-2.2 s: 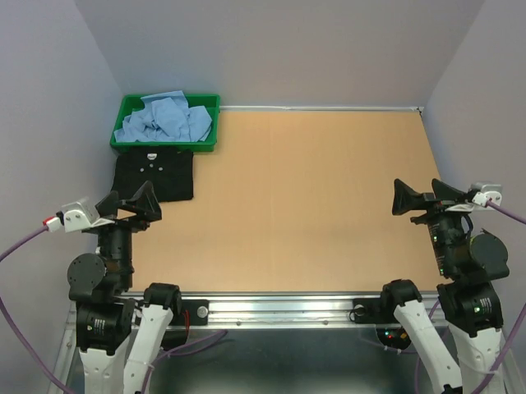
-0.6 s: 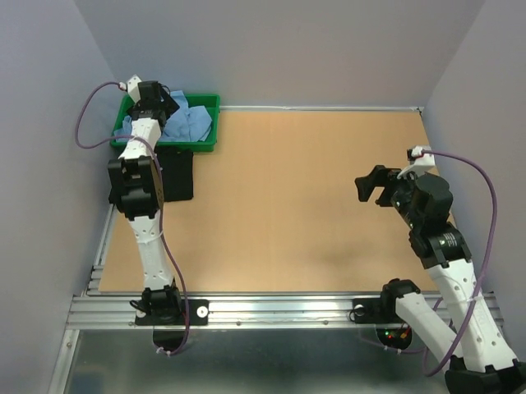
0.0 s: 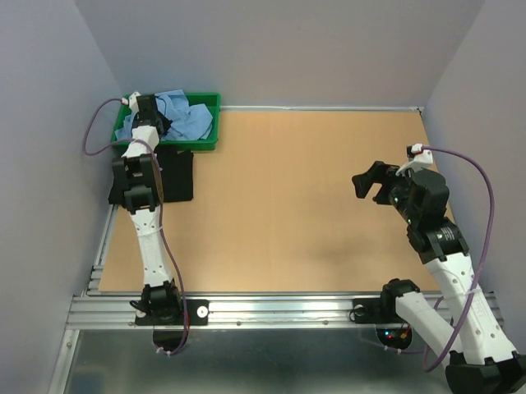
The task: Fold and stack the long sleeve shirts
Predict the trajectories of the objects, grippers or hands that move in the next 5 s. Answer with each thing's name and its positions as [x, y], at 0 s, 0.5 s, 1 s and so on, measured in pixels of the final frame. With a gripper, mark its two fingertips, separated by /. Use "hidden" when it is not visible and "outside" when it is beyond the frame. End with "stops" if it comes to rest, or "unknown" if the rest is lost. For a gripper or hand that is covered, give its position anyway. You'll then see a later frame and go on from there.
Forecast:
light blue long sleeve shirt: [166, 119] [174, 92] [260, 54] [305, 143] [319, 207] [319, 207] [319, 207] [319, 208] [318, 209] [317, 209] [321, 206]
robot's left gripper: [167, 127]/[167, 127] [166, 68]/[166, 68] outside [276, 115]/[293, 117] [241, 184]/[262, 181] [234, 199]/[258, 198] [225, 212]/[247, 211] [225, 214]/[244, 211] [222, 210]/[242, 208] [224, 205]/[244, 204] [226, 213]/[246, 211]
robot's right gripper: [353, 176]/[379, 178] [360, 173]/[387, 174] [373, 172]/[403, 168] [378, 188]/[408, 182] [362, 186]/[390, 185] [331, 198]/[351, 198] [286, 194]/[303, 184] [321, 206]/[337, 202] [311, 194]/[328, 189] [292, 193]/[306, 189] [293, 190]/[293, 190]

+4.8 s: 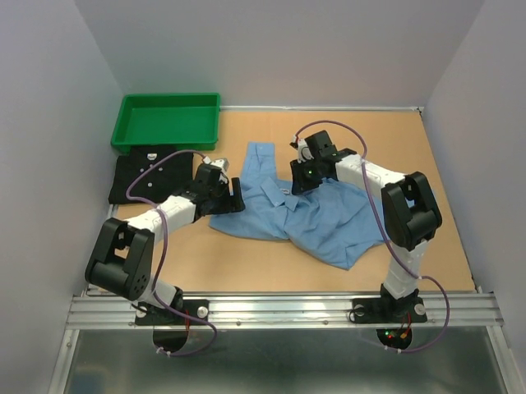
light blue long sleeve shirt: [317, 209] [325, 201] [340, 177] [336, 180] [325, 192] [324, 192] [324, 192] [317, 194] [315, 192] [319, 180] [325, 167]
robot's left gripper: [225, 209]/[245, 207] [236, 202]/[254, 200] [269, 137]/[284, 132] [210, 152]/[228, 144] [207, 191]/[226, 184] [230, 206]/[249, 201] [244, 209]/[252, 206] [233, 224]/[233, 224] [228, 225]/[228, 225] [240, 178]/[240, 178] [226, 161]/[241, 161]
robot's right gripper: [291, 193]/[295, 191] [301, 176]/[301, 176] [326, 113]/[326, 113] [249, 191]/[249, 191] [257, 196]/[274, 182] [325, 162]/[348, 162] [338, 170]/[359, 174] [345, 173]/[366, 180] [346, 179]/[361, 186] [372, 159]/[382, 167] [349, 144]/[366, 146]

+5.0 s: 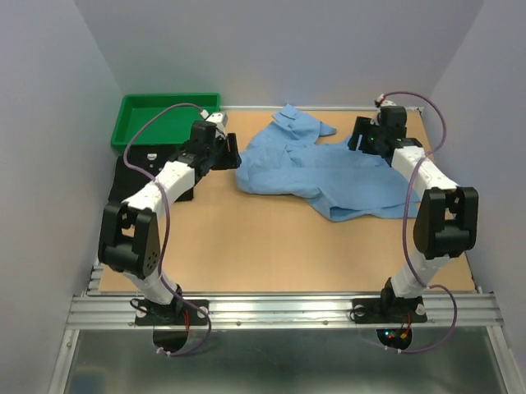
robot's left gripper: [226, 161]/[241, 161] [198, 184]/[221, 184] [193, 187]/[216, 187] [192, 186]/[216, 186] [192, 187]/[216, 187] [190, 187]/[213, 186] [189, 189]/[212, 186] [187, 190]/[211, 182] [197, 196]/[221, 189] stops
robot's right gripper: [349, 144]/[366, 146] [327, 171]/[343, 164] [327, 178]/[340, 169] [328, 175]/[332, 172] [332, 171]/[332, 171] [310, 175]/[310, 175] [263, 252]/[263, 252] [255, 266]/[263, 257] [267, 213]/[289, 204] [265, 219]/[285, 209] [268, 231]/[282, 222]

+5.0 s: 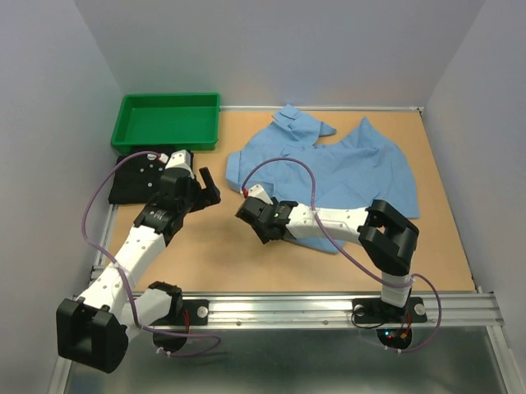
light blue long sleeve shirt: [325, 177] [325, 177] [323, 181] [315, 194] [314, 201] [314, 201] [314, 201] [312, 201] [310, 205] stops
robot's left gripper: [194, 198]/[218, 191] [193, 199]/[217, 192] [191, 199]/[216, 192] [192, 194]/[216, 187] [201, 196]/[225, 190] [226, 211]/[248, 208] [241, 223]/[249, 222] [237, 225]/[237, 225] [233, 235]/[239, 234] [247, 180]/[265, 180] [250, 211]/[268, 212]
robot's right gripper: [269, 231]/[282, 222] [276, 233]/[281, 229] [272, 241]/[272, 241] [259, 275]/[259, 275] [269, 259]/[275, 248] [353, 178]/[376, 186] [369, 198]/[385, 214] [379, 200]/[391, 218] [384, 189]/[399, 205] [338, 160]/[357, 165] [336, 193]/[355, 200]

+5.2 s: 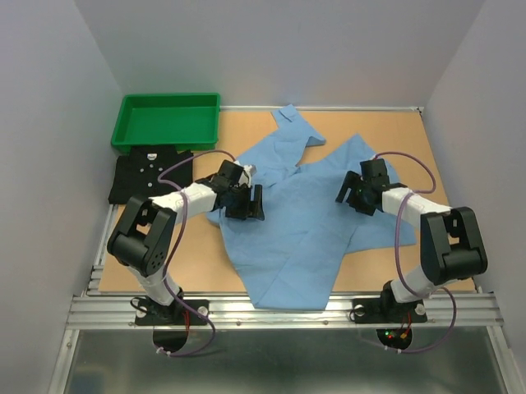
robot's left gripper: [246, 218]/[264, 219] [238, 226]/[256, 228] [286, 204]/[302, 214] [297, 216]/[310, 228] [298, 219]/[311, 231] [301, 224]/[313, 237] [299, 224]/[313, 238] [259, 157]/[277, 158] [260, 166]/[276, 165] [255, 163]/[270, 160] [252, 158]/[270, 156]
robot's right gripper: [338, 200]/[357, 209] [347, 190]/[368, 198] [346, 145]/[361, 147] [337, 158]/[351, 158] [345, 157]/[347, 157] [366, 152]/[367, 153] [363, 136]/[382, 143] [372, 165]/[389, 177] [369, 194]/[384, 207] [390, 198]/[403, 214] [384, 186]/[399, 201]

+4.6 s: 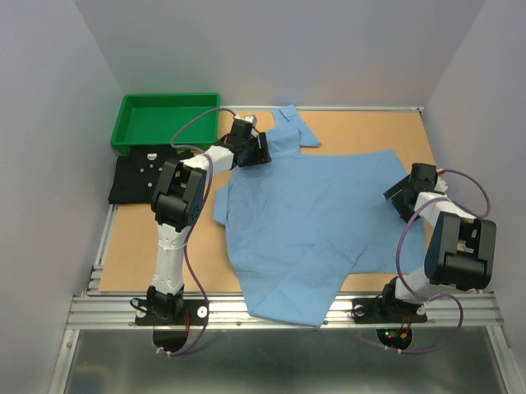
light blue long sleeve shirt: [315, 216] [315, 216] [314, 216] [317, 202] [318, 189] stops
robot's left gripper: [255, 163]/[270, 160] [248, 161]/[266, 159] [231, 210]/[246, 208] [234, 198]/[249, 195] [235, 174]/[253, 168] [220, 186]/[240, 182] [217, 199]/[237, 197] stops
robot's right gripper: [390, 199]/[403, 215] [384, 185]/[399, 201] [381, 197]/[396, 212] [380, 197]/[395, 212] [380, 172]/[395, 185] [350, 196]/[367, 203] [347, 204]/[366, 211] [350, 205]/[363, 210] [349, 203]/[361, 207] [356, 205]/[360, 206] [365, 188]/[365, 188]

